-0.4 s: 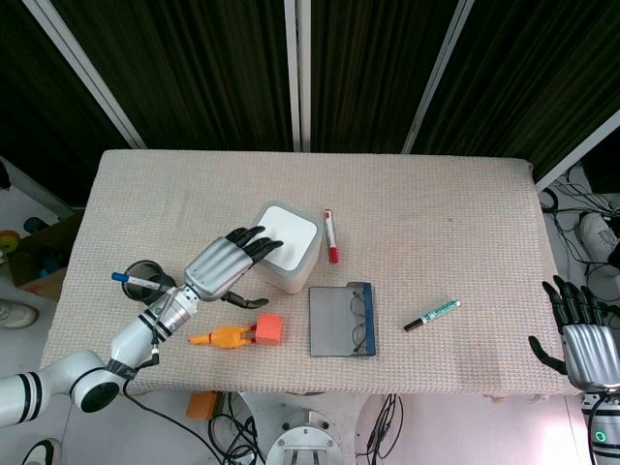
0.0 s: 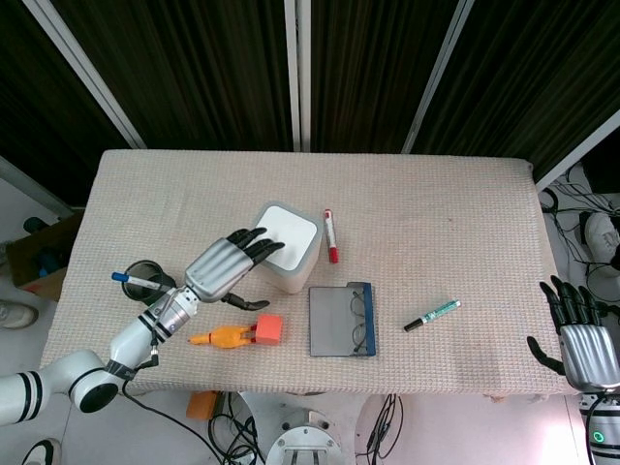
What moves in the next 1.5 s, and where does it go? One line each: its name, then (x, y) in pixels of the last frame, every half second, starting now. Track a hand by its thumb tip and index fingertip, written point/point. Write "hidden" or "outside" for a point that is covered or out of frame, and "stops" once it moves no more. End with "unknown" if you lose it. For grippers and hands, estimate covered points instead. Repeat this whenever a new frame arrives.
left robot hand: (269, 303)/(285, 245) (272, 306)/(287, 249) (267, 300)/(279, 240) (181, 316)/(175, 255)

